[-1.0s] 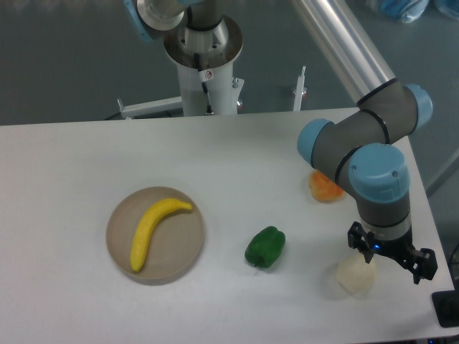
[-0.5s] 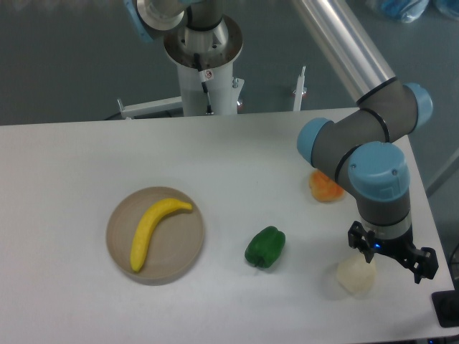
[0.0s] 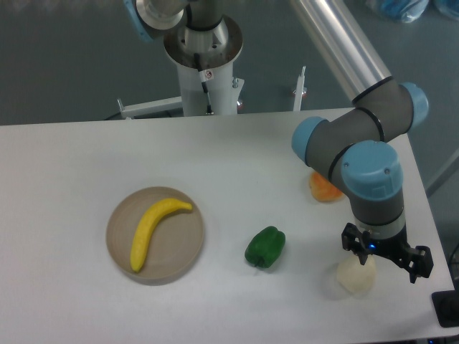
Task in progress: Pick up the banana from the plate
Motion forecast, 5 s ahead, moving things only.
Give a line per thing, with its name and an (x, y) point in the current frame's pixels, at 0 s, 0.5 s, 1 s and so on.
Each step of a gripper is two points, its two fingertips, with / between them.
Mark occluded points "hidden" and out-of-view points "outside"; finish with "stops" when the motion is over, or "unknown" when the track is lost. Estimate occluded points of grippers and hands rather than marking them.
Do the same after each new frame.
yellow banana: (152, 226) (152, 226) (152, 226) (152, 226) (152, 226) (152, 226) (151, 226) (149, 225) (147, 224) (164, 221) (222, 209)
gripper: (414, 278)/(368, 261) (384, 270)/(333, 264) (312, 228)/(266, 219) (231, 229)/(191, 216) (191, 226)/(155, 213) (167, 224)/(132, 210) (161, 226)/(128, 211) (158, 230)/(126, 215) (147, 225)/(139, 222) (157, 222)/(152, 220) (223, 208)/(217, 205)

